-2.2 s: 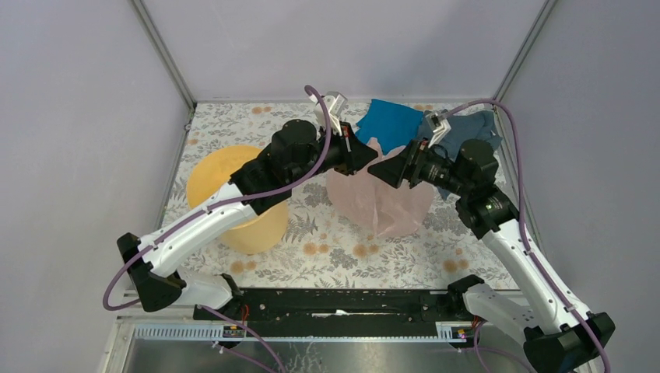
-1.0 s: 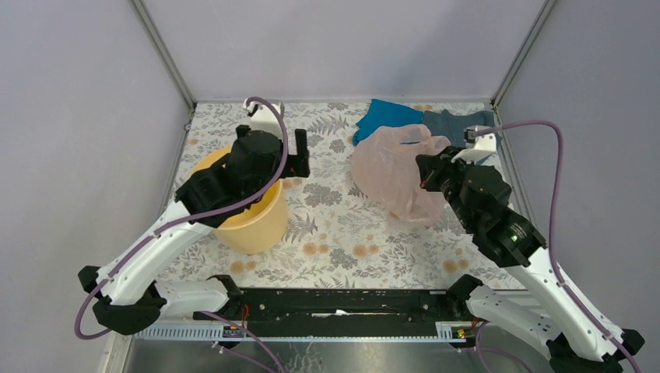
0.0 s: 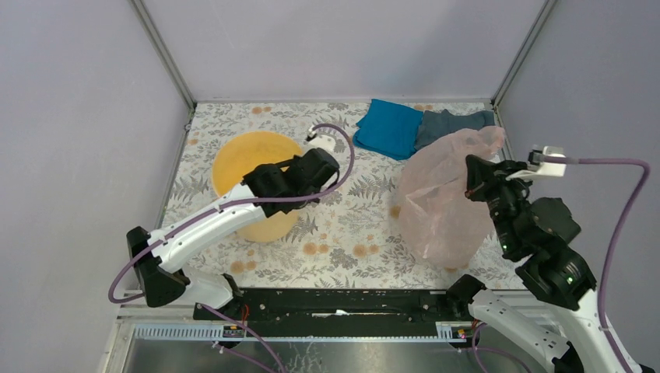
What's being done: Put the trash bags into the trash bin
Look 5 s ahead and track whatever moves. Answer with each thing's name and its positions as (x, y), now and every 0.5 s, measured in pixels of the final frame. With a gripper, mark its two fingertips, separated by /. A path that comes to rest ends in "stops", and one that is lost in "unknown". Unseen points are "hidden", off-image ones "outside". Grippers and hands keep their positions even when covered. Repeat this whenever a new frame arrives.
pink plastic trash bag: (448, 198) (472, 199) (481, 194) (444, 163) (391, 120) (374, 118) (331, 109) (310, 102) (324, 114) (338, 127) (348, 147)
yellow trash bin: (260, 185) (319, 197) (340, 203) stops
robot's left gripper: (308, 184)/(308, 184) (365, 203)/(365, 203) (370, 206)/(386, 219) (312, 175)/(341, 194) (263, 167)/(295, 178) (247, 159)/(283, 167) (230, 161)/(262, 164) (226, 161)/(258, 163) (216, 158)/(248, 158) (225, 151)/(259, 153) (226, 152)/(259, 153)
robot's right gripper: (468, 154)/(468, 154) (492, 155)/(492, 155) (509, 152)/(509, 152) (435, 64)/(435, 64) (389, 59)/(389, 59) (384, 42)/(384, 42) (316, 28)/(316, 28) (347, 68)/(347, 68) (398, 112)/(398, 112) (409, 116)/(409, 116) (397, 106)/(397, 106)

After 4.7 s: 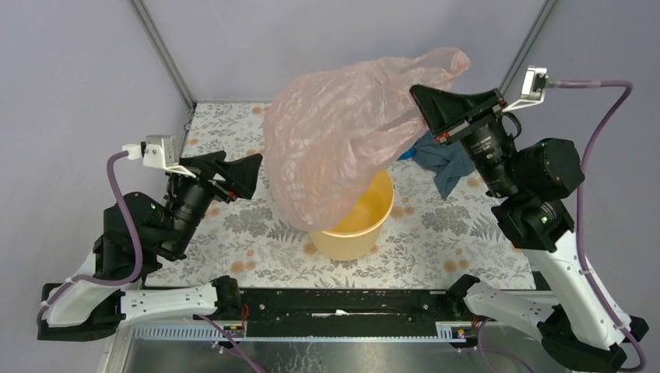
pink plastic trash bag: (344, 133) (356, 157) (370, 173) (374, 168) (370, 169) (363, 172) (356, 176) (350, 180) (358, 183) (350, 177) (355, 172)
robot's left gripper: (228, 151)/(262, 153) (240, 150)/(277, 153) (272, 167)/(305, 184) (327, 167)/(351, 177) (313, 184)/(338, 197) (282, 120)/(316, 122) (344, 113)/(364, 118) (336, 169)/(344, 173) (350, 192)/(361, 196) (311, 157)/(340, 167) (293, 166)/(315, 173)
robot's right gripper: (412, 85)/(412, 85) (401, 126)/(401, 126) (407, 125)/(407, 125) (401, 127)/(401, 127) (371, 142)/(371, 142) (367, 175)/(367, 175) (369, 183)/(369, 183) (365, 183)/(365, 183) (370, 171)/(370, 171) stops

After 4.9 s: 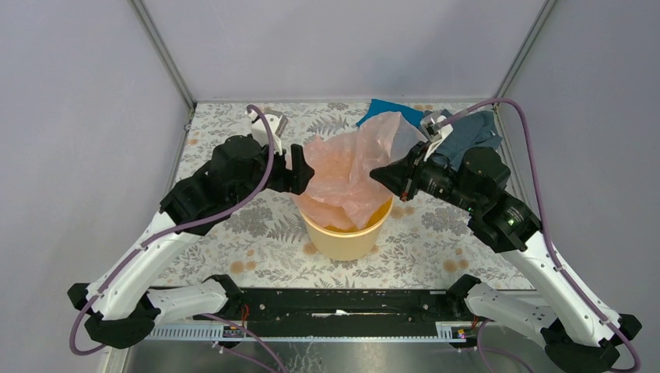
pink plastic trash bag: (353, 172) (375, 170) (364, 176) (351, 186) (348, 189) (344, 187) (335, 186) (337, 188) (339, 181) stops
robot's left gripper: (288, 163)/(313, 171) (348, 194)/(355, 198) (314, 179)/(336, 189) (275, 167)/(305, 176) (288, 167)/(319, 177) (312, 172)/(317, 173) (296, 167)/(296, 167) (293, 180)/(293, 180) (278, 175)/(287, 177) (278, 192)/(307, 197) (292, 199)/(312, 202)
robot's right gripper: (371, 171)/(371, 171) (366, 170)/(366, 170) (360, 177)/(360, 177) (324, 192)/(324, 192) (323, 200)/(323, 200) (331, 201)/(337, 199) (329, 211)/(343, 201) (351, 187)/(351, 187) (372, 183)/(372, 183) stops

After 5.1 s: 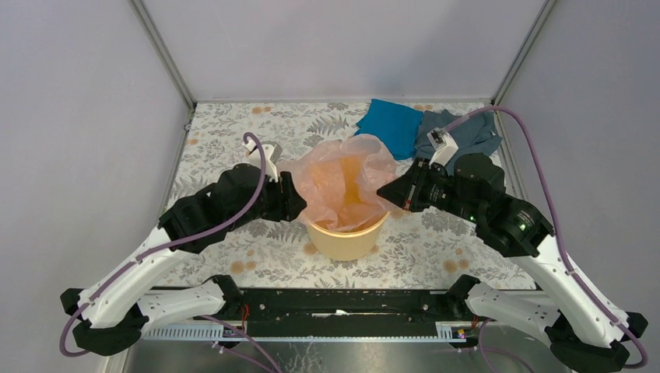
pink plastic trash bag: (339, 182) (339, 190) (341, 199) (341, 200) (342, 196) (340, 195) (342, 194) stops
robot's left gripper: (291, 201)/(305, 203) (280, 214)/(280, 214) (280, 232)/(280, 232) (276, 232)/(276, 232) (282, 222)/(285, 222) (255, 214)/(284, 219) (268, 206)/(297, 217) (277, 201)/(301, 218) (286, 196)/(290, 199) (306, 195)/(306, 195) (315, 186)/(315, 186)
robot's right gripper: (378, 190)/(378, 190) (402, 204)/(402, 204) (418, 220)/(418, 220) (421, 222)/(421, 222) (406, 207)/(422, 207) (392, 208)/(420, 195) (401, 206)/(431, 193) (397, 206)/(423, 187) (368, 182)/(393, 159) (359, 191)/(364, 186) (355, 188)/(359, 188)

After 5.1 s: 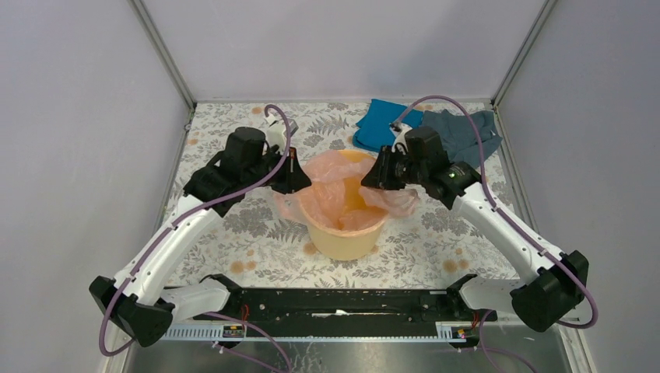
pink plastic trash bag: (345, 193) (351, 194) stops
robot's left gripper: (312, 182)/(312, 182) (314, 178)/(317, 179) (309, 169)/(323, 174) (322, 164)/(330, 167) (321, 171)/(325, 171) (302, 167)/(320, 173) (307, 163)/(311, 164) (313, 156)/(315, 156) (305, 162)/(305, 162) (299, 182)/(301, 182) (262, 171)/(287, 170)
robot's right gripper: (362, 183)/(365, 183) (362, 179)/(379, 180) (374, 180)/(398, 175) (382, 178)/(405, 172) (400, 167)/(413, 164) (404, 161)/(404, 161) (398, 162)/(398, 162) (401, 159)/(403, 159) (394, 158)/(400, 158) (392, 167)/(410, 168) (406, 154)/(436, 156)

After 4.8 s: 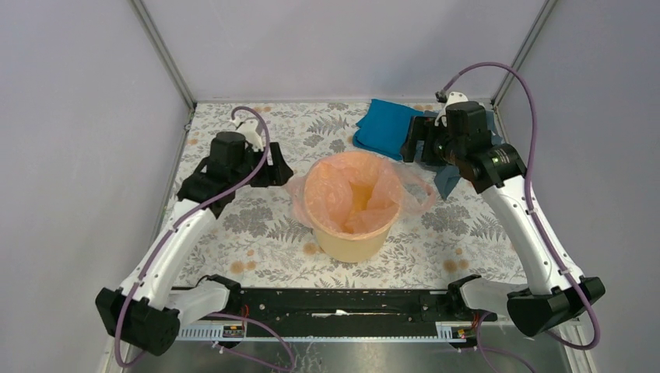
robot's left gripper: (270, 172)/(292, 172) (266, 183)/(289, 181) (287, 204)/(294, 202) (281, 211)/(289, 210) (273, 198)/(295, 194) (291, 214)/(294, 213) (302, 229)/(302, 229) (307, 236)/(307, 236) stops
robot's right gripper: (402, 151)/(431, 152) (417, 180)/(445, 184) (414, 194)/(433, 197) (417, 207)/(418, 207) (414, 202)/(414, 202) (411, 206)/(411, 206) (400, 217)/(400, 217) (395, 228)/(403, 231) (418, 164)/(447, 170) (336, 198)/(341, 195) (329, 204)/(342, 200)

